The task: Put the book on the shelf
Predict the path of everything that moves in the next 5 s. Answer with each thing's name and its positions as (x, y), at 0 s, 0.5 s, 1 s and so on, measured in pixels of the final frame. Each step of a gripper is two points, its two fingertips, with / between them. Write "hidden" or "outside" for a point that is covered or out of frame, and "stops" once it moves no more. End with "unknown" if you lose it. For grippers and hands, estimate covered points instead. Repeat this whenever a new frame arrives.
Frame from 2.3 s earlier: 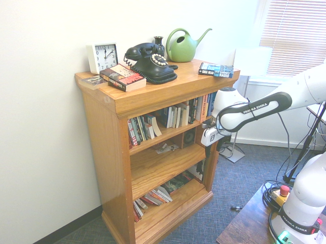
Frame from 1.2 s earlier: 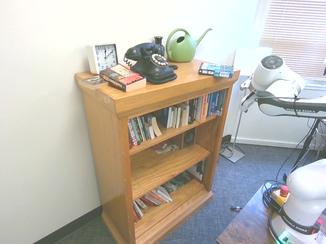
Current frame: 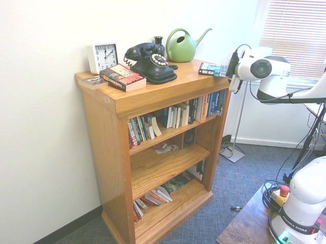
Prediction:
blue Greg Bear paperback book: (216, 70) (216, 70) (216, 70) (216, 70) (217, 70) (220, 81) (224, 92) (227, 102) (216, 111) (205, 121) (196, 129)
robot gripper: (225, 82)/(226, 68) (222, 80)/(223, 67) (219, 78)/(221, 66) (220, 75)/(221, 68) (223, 73)/(223, 67) (226, 85)/(228, 79) (230, 96)/(232, 91) (233, 108)/(236, 104) (222, 116)/(225, 112) (211, 124)/(214, 121) (202, 133)/(205, 129)

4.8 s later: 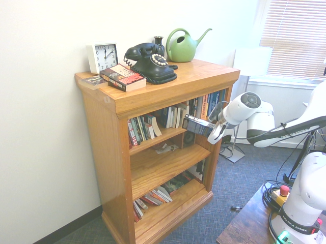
blue Greg Bear paperback book: (199, 126) (193, 134) (194, 126) (191, 126) (187, 125) (183, 123) (179, 119) (170, 119) (164, 120) (162, 121) (162, 123)
robot gripper: (204, 129)/(207, 126) (199, 138)/(202, 134) (199, 131)/(203, 127) (197, 130)/(200, 127) (192, 130)/(195, 126) (187, 127)/(191, 124) (182, 122)/(186, 119) (174, 123)/(177, 120) (168, 124)/(172, 120) (166, 124)/(170, 120) (166, 125)/(173, 119)

